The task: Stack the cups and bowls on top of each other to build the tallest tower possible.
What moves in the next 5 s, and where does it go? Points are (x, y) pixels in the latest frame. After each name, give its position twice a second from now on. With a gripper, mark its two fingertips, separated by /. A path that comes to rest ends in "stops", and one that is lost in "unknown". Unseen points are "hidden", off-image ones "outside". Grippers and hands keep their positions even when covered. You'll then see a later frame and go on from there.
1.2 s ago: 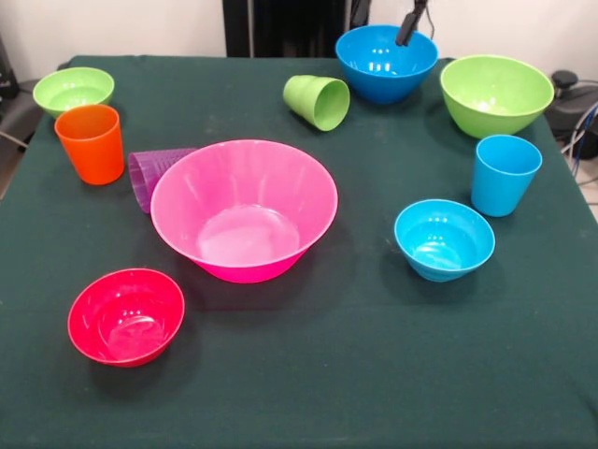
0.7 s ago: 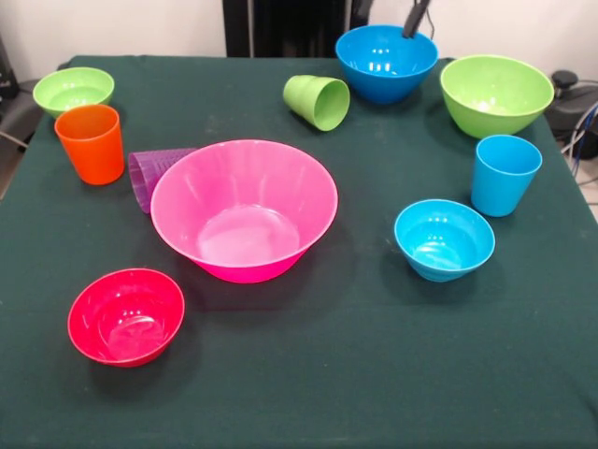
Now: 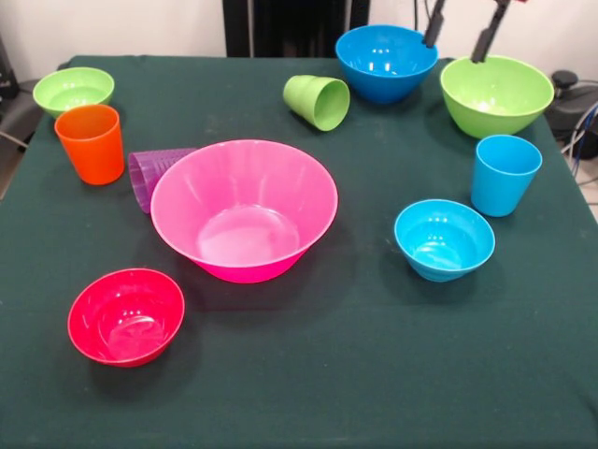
gripper: (467, 58)/(431, 46) (500, 83)/(465, 73) (534, 105)/(498, 97) (545, 127)/(508, 120) (543, 142)/(507, 136) (568, 122)/(532, 116) (590, 91)/(552, 85) outside/(562, 16) outside outside (547, 46)/(511, 46)

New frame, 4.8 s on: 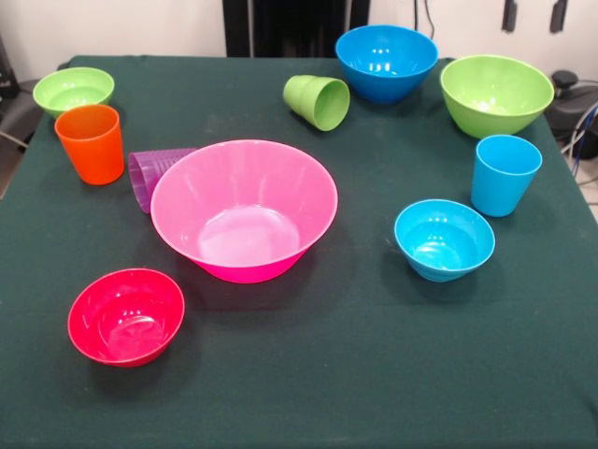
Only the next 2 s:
gripper: (555, 30)/(519, 30) (511, 79)/(478, 77) (479, 100)/(448, 98) (475, 107)/(444, 105) (483, 109)/(451, 107)

